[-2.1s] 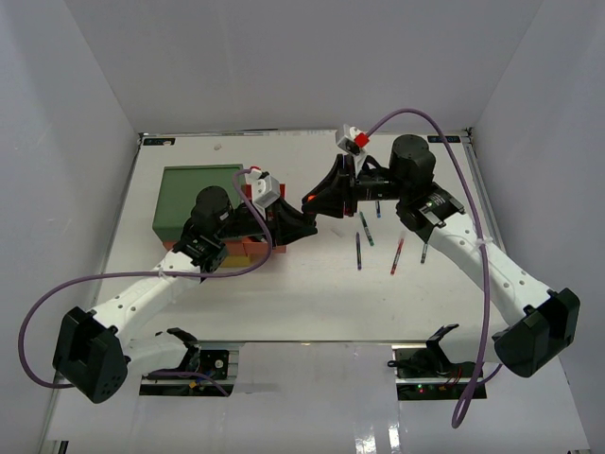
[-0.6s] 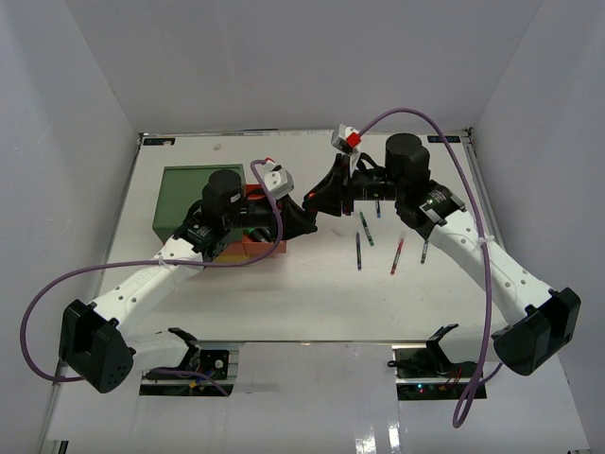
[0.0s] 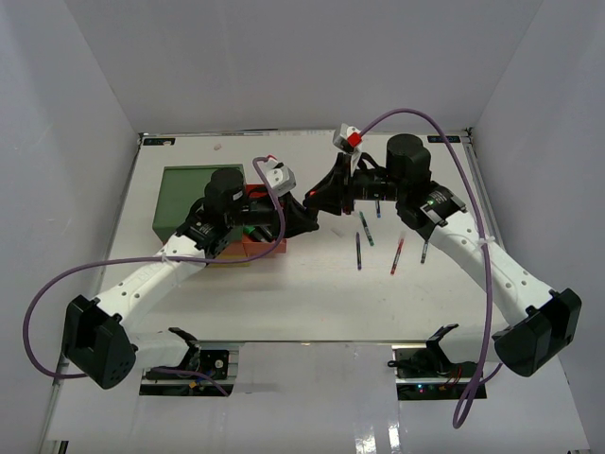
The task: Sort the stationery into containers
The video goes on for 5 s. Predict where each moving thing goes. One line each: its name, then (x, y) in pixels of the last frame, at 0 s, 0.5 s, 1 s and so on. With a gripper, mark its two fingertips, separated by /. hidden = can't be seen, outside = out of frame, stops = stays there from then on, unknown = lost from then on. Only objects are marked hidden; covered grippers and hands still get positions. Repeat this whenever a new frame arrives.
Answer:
orange-capped highlighter: (311, 206) (312, 204) (311, 203) (311, 204) (311, 207) (312, 210) (313, 210) (311, 197) (303, 184) (293, 192) (294, 202)
robot's left gripper: (319, 220)/(320, 224) (320, 217)/(321, 221) (319, 215)/(320, 219) (318, 216)/(319, 220) (317, 220)/(318, 224) (318, 225)/(319, 229) (319, 222)/(320, 227) (321, 209)/(322, 214) (304, 198)/(307, 201) (295, 210)/(299, 212) (294, 222)/(297, 225)
robot's right gripper: (302, 204)/(303, 200) (305, 202)/(306, 197) (305, 202)/(307, 197) (304, 203)/(306, 198) (304, 207)/(305, 203) (307, 210)/(307, 205) (308, 219)/(311, 210) (318, 233)/(330, 211) (337, 233)/(357, 212) (339, 238)/(359, 218) (340, 244)/(359, 222)

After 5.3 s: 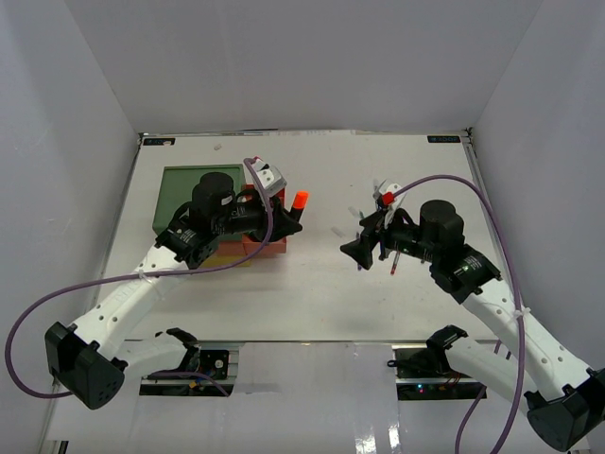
orange-capped highlighter: (297, 208) (300, 208) (297, 202) (280, 187) (280, 198) (280, 210) (280, 211) (279, 211) (273, 210) (264, 208) hidden
orange-red drawer: (261, 219) (261, 219) (261, 219) (261, 219) (261, 219) (261, 219) (261, 219) (261, 218) (255, 217) (240, 216) (225, 217)
robot's left gripper: (300, 222)/(302, 225) (302, 223)/(304, 226) (299, 214)/(302, 217) (277, 203)/(282, 204) (264, 208)/(274, 209) (267, 191)/(285, 193) (244, 155)/(276, 158) (186, 178)/(218, 172) (191, 175)/(221, 168) (196, 172)/(226, 165) (198, 172)/(227, 165)
robot's right gripper: (341, 246)/(359, 222) (338, 254)/(354, 229) (336, 257)/(350, 233) (336, 258)/(351, 235) (336, 257)/(352, 234) (334, 256)/(350, 235) (316, 228)/(336, 213) (293, 222)/(313, 208) (281, 224)/(301, 209) (264, 225)/(282, 210) (248, 227)/(265, 211)

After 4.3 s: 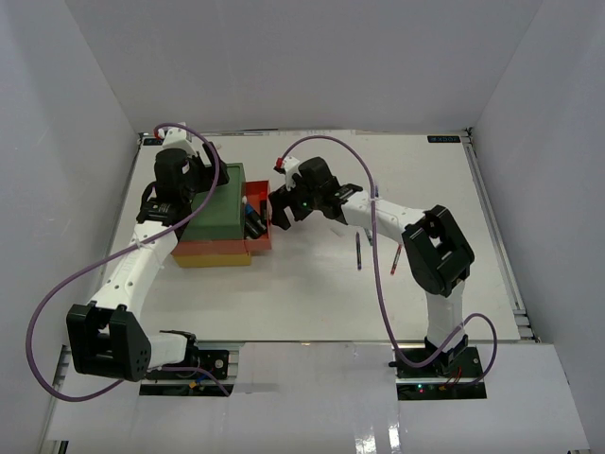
orange-red drawer: (246, 216) (230, 216) (222, 217) stops
robot's right gripper: (272, 221)/(291, 206) (254, 225)/(271, 210) (246, 229)/(263, 215) (241, 236)/(257, 221) (247, 231)/(258, 207) (245, 220)/(251, 195) (242, 219)/(246, 199) (237, 212)/(239, 195) (238, 211)/(239, 203) (239, 209)/(240, 207) (239, 216)/(240, 206)

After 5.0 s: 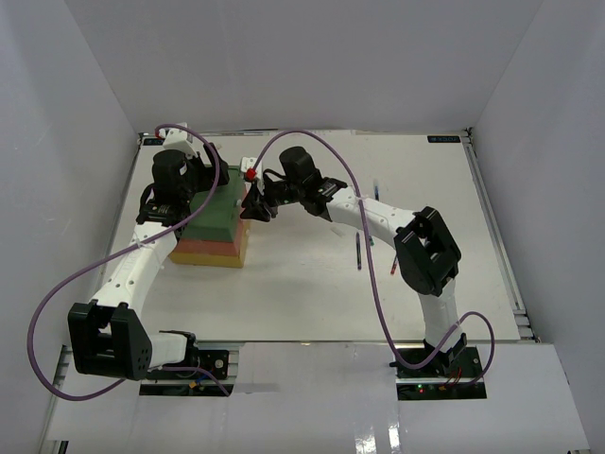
green drawer: (211, 202) (211, 202) (211, 202) (215, 203) (239, 206) (254, 207) stops
black pen: hidden hidden hidden hidden (425, 245) (425, 245) (425, 245) (425, 245) (426, 244) (422, 237) (340, 198)
robot's left gripper: (197, 170)/(227, 165) (197, 170)/(227, 165) (197, 170)/(227, 165) (197, 170)/(227, 165) (197, 170)/(227, 165) (197, 170)/(227, 165) (199, 172)/(228, 167) (199, 177)/(228, 174) (198, 181)/(228, 178) stops
robot's right gripper: (239, 216)/(240, 206) (238, 214)/(240, 200) (237, 208)/(238, 201) (240, 206)/(241, 200) (268, 208)/(270, 202) (282, 209)/(285, 200) (322, 201)/(341, 183) (409, 226)/(432, 230) (422, 240)/(433, 243) (426, 239)/(427, 239) (330, 177)/(332, 177)

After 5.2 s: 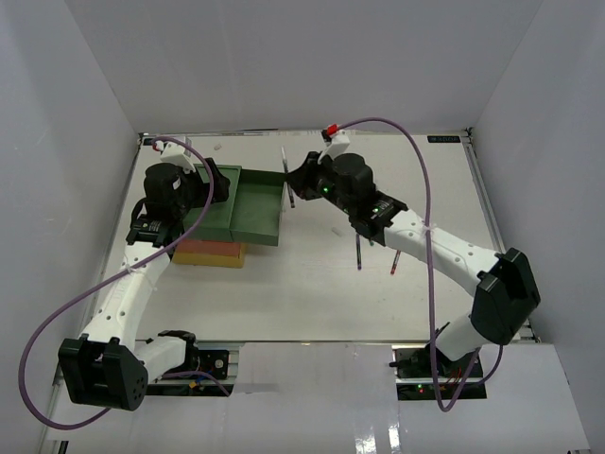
black pen: (287, 178) (265, 208) (270, 208) stops
red pen: (398, 253) (398, 253) (398, 253) (398, 253) (398, 253) (397, 248) (338, 211) (258, 197) (265, 211) stops
robot's right gripper: (287, 175)/(289, 175) (256, 189)/(268, 187) (321, 172)/(350, 170) (388, 230)/(415, 233) (392, 244)/(408, 247) (400, 244)/(402, 244) (333, 179)/(335, 179) (252, 183)/(254, 182) (273, 177)/(294, 172) (373, 176)/(391, 176) (374, 199)/(385, 198)

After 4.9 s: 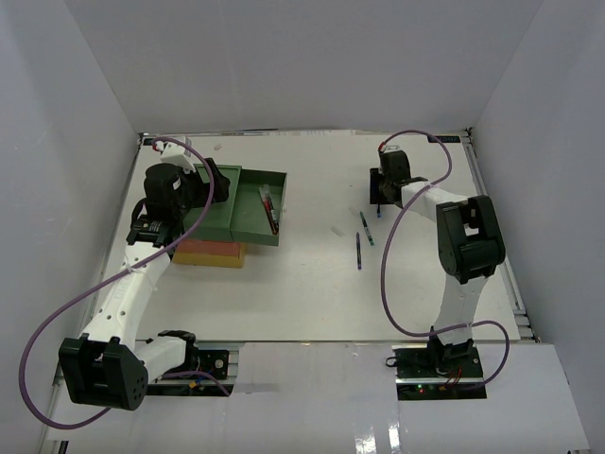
blue pen: (377, 199) (380, 198) (345, 172) (283, 182) (252, 205) (247, 211) stops
purple pen: (358, 251) (358, 251) (358, 251) (358, 251) (358, 251) (358, 251) (358, 251) (358, 251) (357, 241) (353, 212) (315, 185)
robot's left gripper: (198, 184)/(227, 180) (198, 184)/(227, 180) (198, 184)/(227, 180) (198, 184)/(227, 180) (198, 184)/(228, 180) (198, 184)/(228, 180) (198, 184)/(228, 180) (199, 184)/(228, 180) (199, 184)/(228, 180) (213, 176)/(241, 175) (274, 169)/(292, 183)
robot's right gripper: (374, 198)/(387, 197) (380, 200)/(382, 200) (365, 178)/(366, 178) (281, 184)/(283, 184) (254, 193)/(262, 191) (324, 185)/(339, 182) (357, 233)/(368, 231) (354, 239)/(362, 238) (357, 237)/(359, 237) (349, 200)/(351, 200) (313, 164)/(314, 163)

